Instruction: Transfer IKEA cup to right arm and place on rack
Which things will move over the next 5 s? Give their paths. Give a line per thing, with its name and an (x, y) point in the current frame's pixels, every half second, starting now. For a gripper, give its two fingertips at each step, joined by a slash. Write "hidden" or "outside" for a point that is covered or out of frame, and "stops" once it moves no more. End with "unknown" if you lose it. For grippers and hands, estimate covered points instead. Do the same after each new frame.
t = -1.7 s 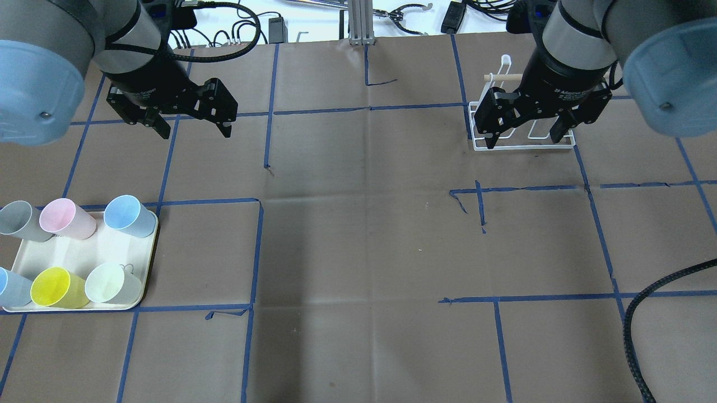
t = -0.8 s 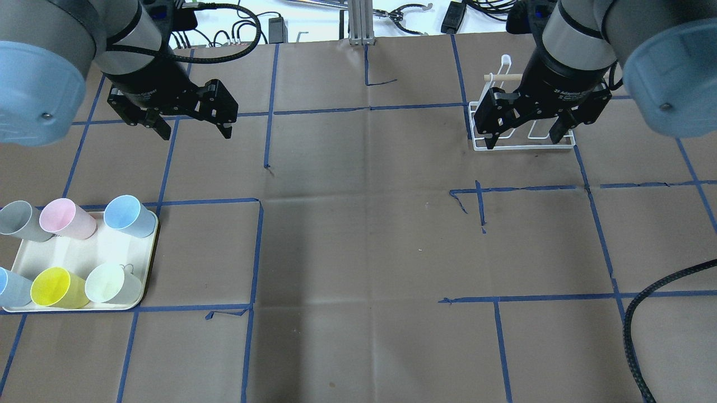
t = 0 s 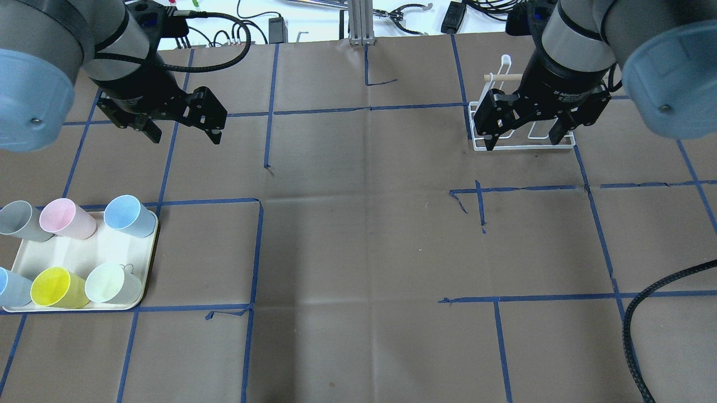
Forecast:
light blue cup: (130, 217) (130, 217) (130, 217) (130, 217) (130, 217) (130, 217) (130, 217) (129, 216) (118, 205) (88, 181) (93, 148)
robot's left gripper: (160, 139)/(214, 140) (110, 158)/(161, 157) (75, 179)/(123, 177) (100, 198)/(144, 196) (123, 215)/(163, 213) (118, 224)/(159, 222) (117, 220)/(152, 218) (137, 216)/(144, 216) (131, 201)/(132, 201) (98, 177)/(99, 177) (91, 141)/(92, 141)
robot's right gripper: (489, 146)/(548, 142) (489, 147)/(548, 142) (489, 147)/(548, 142) (486, 130)/(544, 127) (460, 103)/(513, 115) (435, 91)/(474, 126) (421, 70)/(441, 117) (411, 95)/(416, 146) (408, 94)/(407, 147) stops

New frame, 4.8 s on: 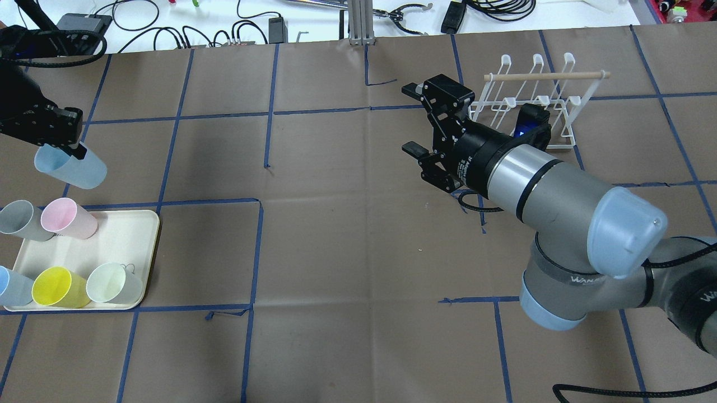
light blue cup: (71, 167) (129, 120) (187, 73) (246, 26) (288, 42) (328, 65) (366, 87) (375, 91) stops
robot's left gripper: (82, 156)/(83, 156) (123, 102)/(123, 102) (179, 40)/(180, 41) (242, 27)/(242, 27) (291, 53)/(291, 54) (333, 75)/(334, 75) (361, 104)/(362, 105) (372, 109)/(372, 110) stops
robot's right gripper: (407, 89)/(406, 142) (407, 89)/(406, 142) (407, 89)/(406, 142) (407, 89)/(406, 142) (406, 89)/(405, 142) (404, 99)/(404, 150) (400, 100)/(401, 149) (391, 90)/(393, 138) (389, 84)/(391, 131) (387, 72)/(390, 119) (377, 70)/(381, 116)

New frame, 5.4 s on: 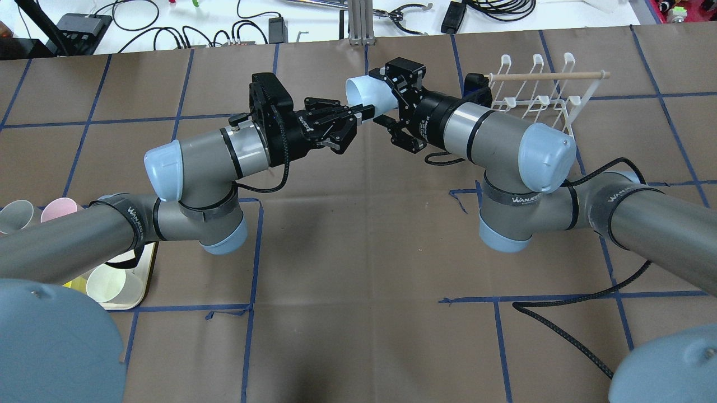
light blue cup: (375, 92) (374, 93) (374, 93) (374, 93) (393, 84) (424, 68) (456, 52) (489, 35) (513, 24) (516, 27) (512, 39)
robot's left gripper: (372, 109)/(373, 109) (372, 107)/(373, 108) (368, 101)/(376, 109) (346, 91)/(370, 114) (300, 79)/(323, 101) (271, 55)/(295, 68) (244, 70)/(277, 67) (222, 109)/(263, 103) (179, 123)/(230, 116) (156, 139)/(212, 135) (124, 178)/(179, 176)
robot's right gripper: (373, 73)/(377, 117) (371, 75)/(374, 110) (371, 74)/(374, 108) (370, 74)/(373, 108) (375, 70)/(378, 104) (413, 51)/(418, 82) (457, 23)/(475, 42) (487, 6)/(515, 11) (499, 16)/(528, 15) (501, 23)/(529, 20) (496, 38)/(523, 36)

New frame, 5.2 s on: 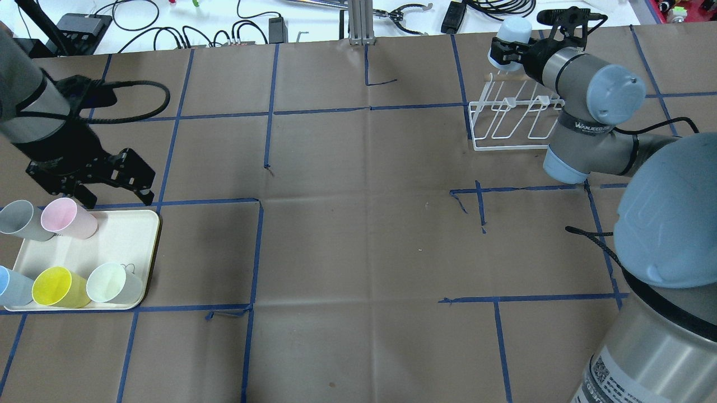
light blue cup: (510, 45) (502, 64) (499, 73) (499, 73) (499, 73) (499, 73) hidden hidden hidden hidden hidden
pale greenish-white cup: (113, 284) (113, 284) (113, 284) (113, 284) (113, 284) (109, 283) (92, 275) (72, 210) (63, 127) (133, 61) (216, 22)
robot's left gripper: (97, 204)/(150, 201) (62, 239)/(111, 237) (79, 259)/(125, 258) (102, 277)/(145, 277) (98, 290)/(139, 291) (105, 288)/(125, 288) (106, 274)/(107, 274) (70, 216)/(71, 216) (67, 123)/(69, 123) (134, 54)/(135, 54) (214, 24)/(214, 24)
robot's right gripper: (495, 42)/(523, 40) (491, 46)/(528, 46) (499, 21)/(538, 19) outside outside/(508, 1) outside/(453, 32) outside/(436, 41) outside/(439, 40) outside/(440, 41) (422, 0)/(439, 45) (423, 2)/(438, 48)

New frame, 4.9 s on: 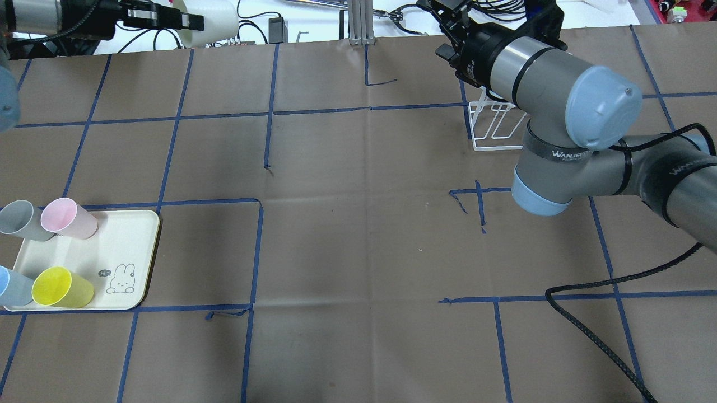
pale greenish-white cup: (207, 21) (277, 37) (319, 81) (350, 100) (362, 102) (371, 105) stops
robot's left gripper: (205, 24)/(206, 24) (278, 50)/(278, 50) (314, 99)/(315, 99) (346, 117)/(346, 118) (358, 119)/(359, 120) (367, 123)/(367, 124) stops
robot's right gripper: (423, 2)/(438, 47) (429, 7)/(433, 57) (430, 12)/(430, 63) (427, 23)/(426, 71) (428, 35)/(427, 82) (419, 55)/(421, 102) (408, 69)/(412, 115) (403, 69)/(407, 116) (387, 71)/(394, 117) (376, 76)/(384, 122) (374, 76)/(383, 122)

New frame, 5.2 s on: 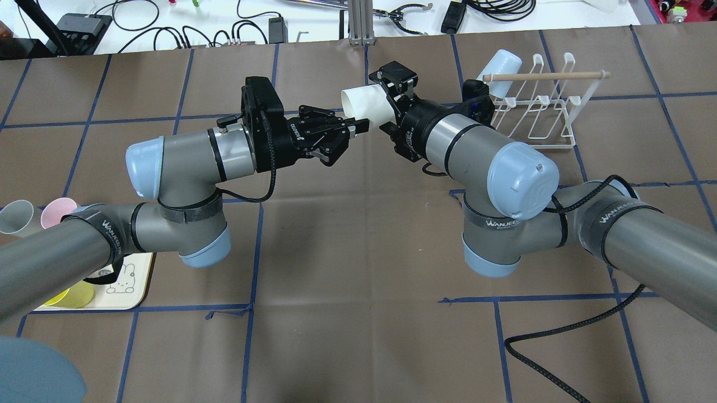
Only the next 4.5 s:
pale greenish-white cup: (371, 105) (371, 105) (371, 105) (370, 104) (370, 103) (377, 96) (388, 87) (409, 75) (482, 39) (560, 17)
robot's left gripper: (367, 123)/(368, 124) (367, 123)/(368, 124) (367, 123)/(368, 123) (367, 122)/(367, 123) (364, 110)/(370, 118) (356, 101)/(371, 119) (298, 79)/(320, 104) (265, 60)/(288, 82) (240, 15)/(269, 25) (229, 30)/(269, 33)
robot's right gripper: (375, 77)/(383, 122) (374, 72)/(382, 118) (373, 75)/(380, 116) (372, 79)/(378, 111) (372, 78)/(378, 110) (372, 78)/(378, 110) (374, 71)/(380, 103) (410, 44)/(421, 73) (472, 12)/(497, 26) outside

